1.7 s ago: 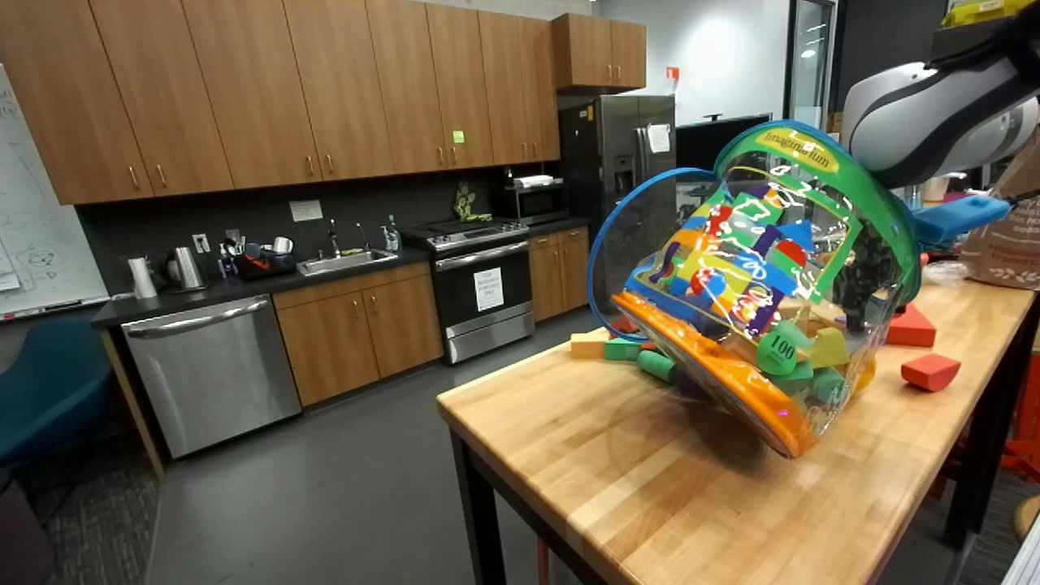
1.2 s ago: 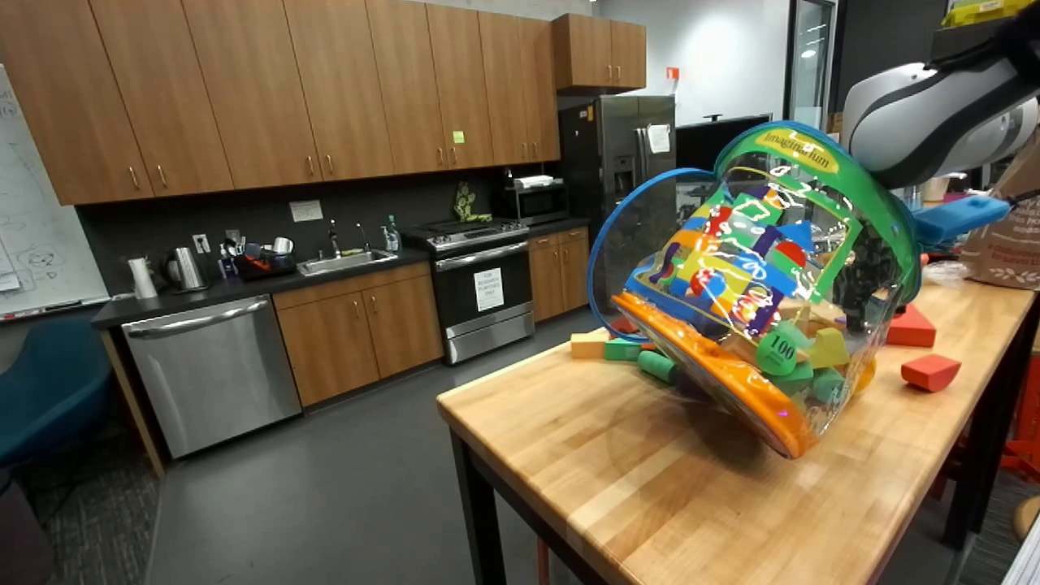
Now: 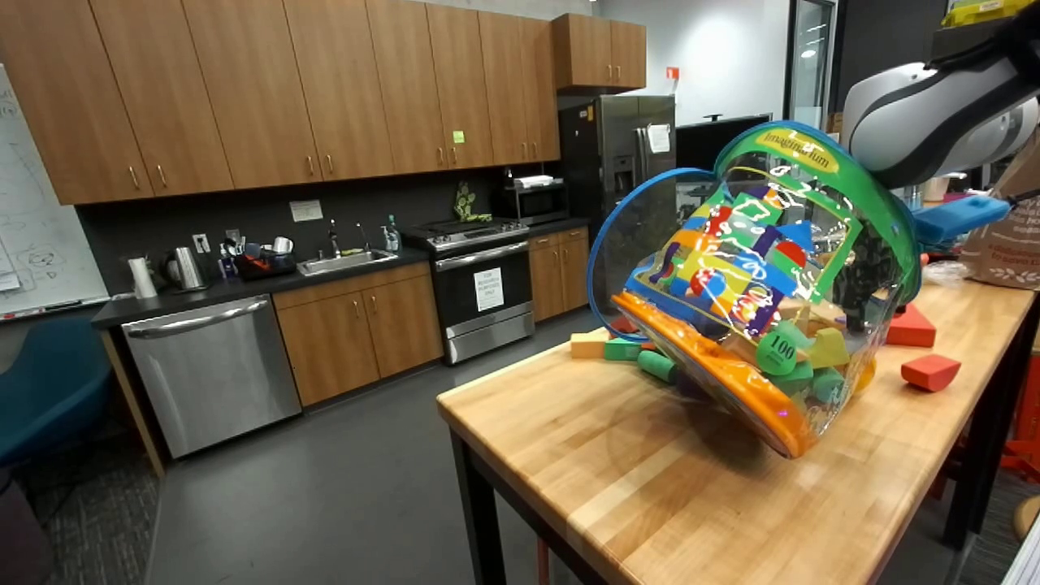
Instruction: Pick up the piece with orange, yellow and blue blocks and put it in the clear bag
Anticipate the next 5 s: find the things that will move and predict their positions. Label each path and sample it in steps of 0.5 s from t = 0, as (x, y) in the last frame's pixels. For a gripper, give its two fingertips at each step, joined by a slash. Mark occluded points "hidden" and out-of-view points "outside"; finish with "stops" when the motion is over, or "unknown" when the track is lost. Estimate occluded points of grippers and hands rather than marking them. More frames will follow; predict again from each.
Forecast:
clear plastic bag of toy blocks: (770, 292) (770, 292) (770, 292) (770, 292) (770, 292) (770, 292) (770, 292) (770, 292) (770, 292) (765, 294) (771, 335)
gripper: (894, 316)/(857, 332) (894, 316)/(857, 332) (894, 316)/(857, 332) (894, 316)/(857, 332) (894, 316)/(857, 332) (894, 316)/(857, 332) (894, 316)/(857, 332) (894, 316)/(857, 332) (894, 316)/(857, 332) (890, 310)/(854, 327) (893, 244)/(854, 259)

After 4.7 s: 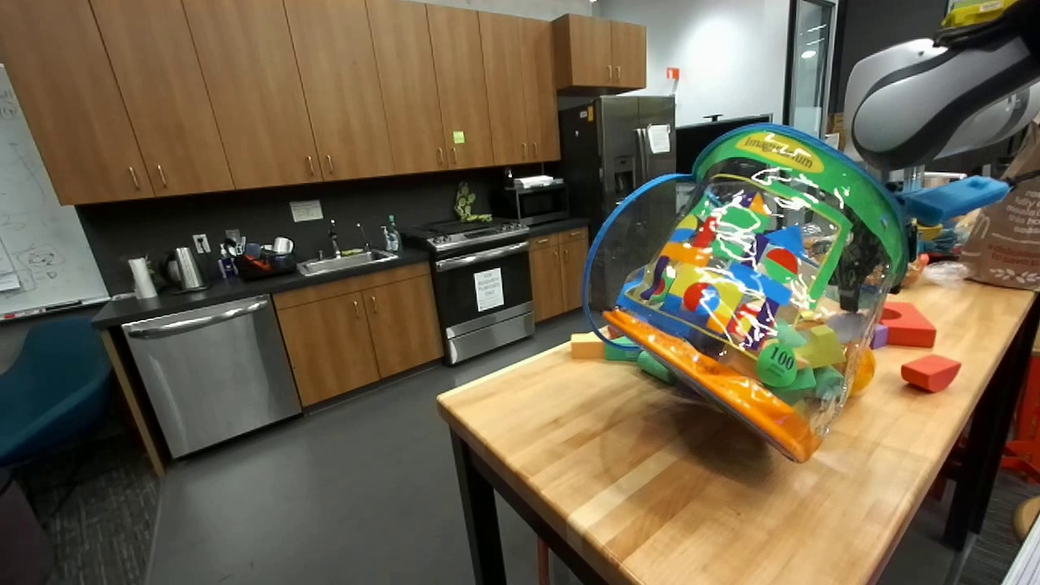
clear plastic bag of toy blocks: (762, 294) (780, 352) (860, 366) stops
gripper: (888, 295)/(851, 312) (899, 220)/(859, 234) (927, 168)/(884, 178) (952, 142)/(905, 148) (943, 169)/(899, 172) (922, 178)/(884, 185) (881, 201)/(850, 207) (862, 210)/(834, 216) (862, 210)/(834, 216) (860, 212)/(830, 218) (860, 215)/(826, 222)

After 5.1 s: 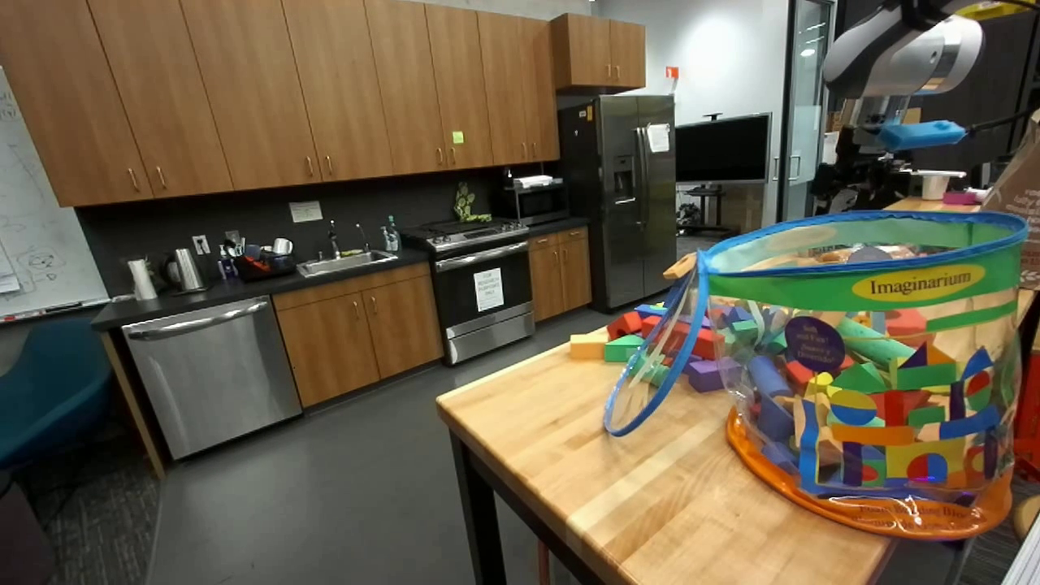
gripper: (857, 215)/(822, 221) (829, 207)/(794, 212) (826, 208)/(792, 212) (826, 208)/(792, 212) (813, 217)/(780, 221) (797, 256)/(764, 261) (806, 275)/(773, 281) (791, 271)/(760, 278) (775, 274)/(746, 281) (769, 288)/(742, 293) (775, 287)/(756, 291)

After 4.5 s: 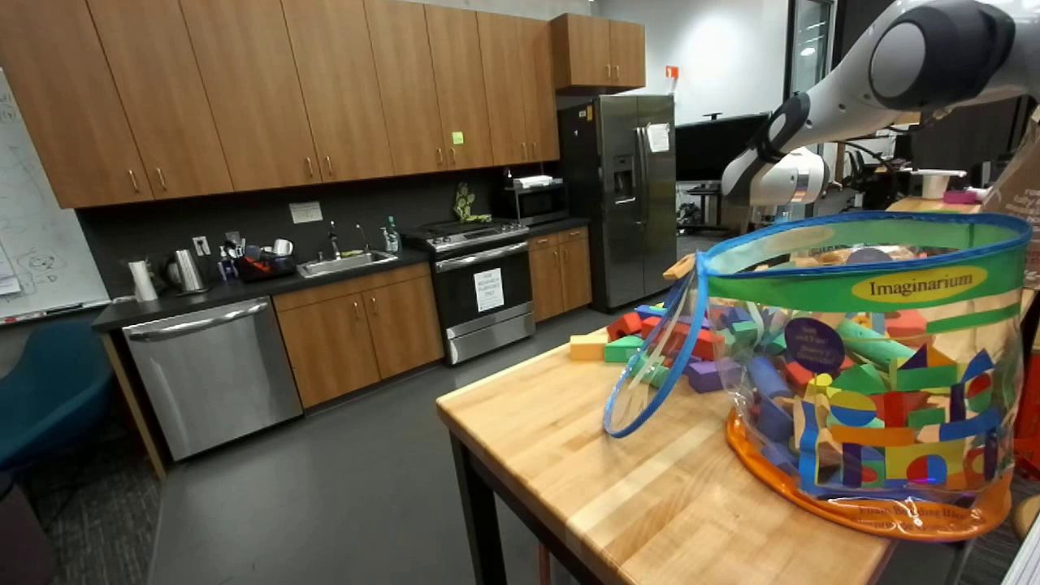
orange, yellow and blue block piece: hidden hidden hidden (809, 241) (801, 193) (795, 171) (800, 154) (806, 136) (809, 125) (806, 109) (802, 95)
gripper: (769, 287)/(742, 293) (774, 287)/(754, 291) (796, 270)/(779, 274) (807, 221)/(795, 225) (808, 179)/(796, 184) (790, 153)/(780, 160) (792, 126)/(780, 136) (806, 114)/(794, 127) (810, 110)/(799, 126) (808, 97)/(799, 117) (801, 85)/(792, 108)

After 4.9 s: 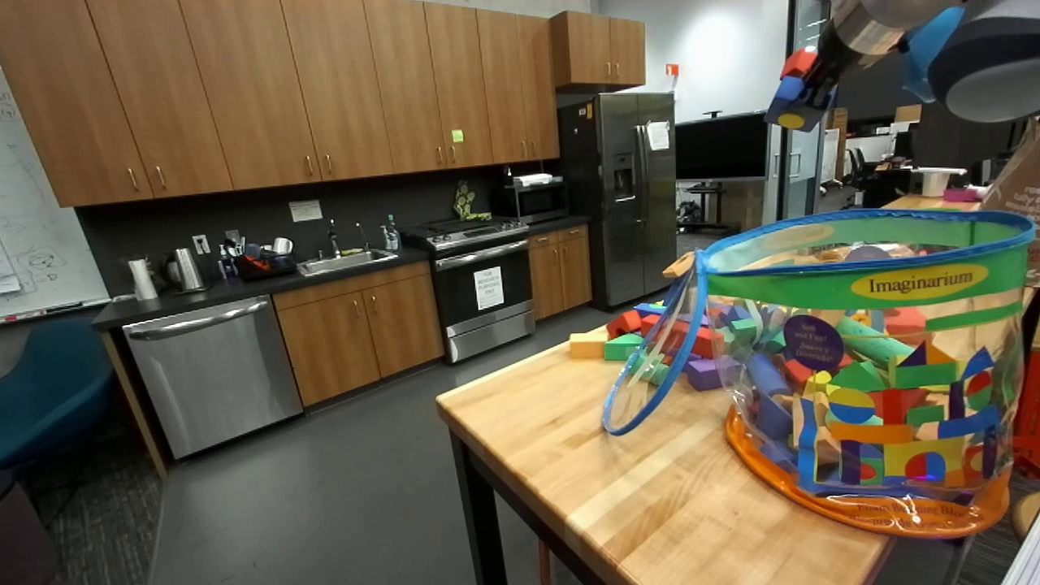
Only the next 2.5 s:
orange, yellow and blue block piece: (801, 94) (807, 99) (813, 104) (816, 102) (812, 88) (807, 73)
gripper: (804, 86)/(794, 108) (792, 98)/(784, 118) (820, 106)/(813, 123) (824, 87)/(819, 107) (808, 77)/(806, 97) (818, 53)/(817, 70)

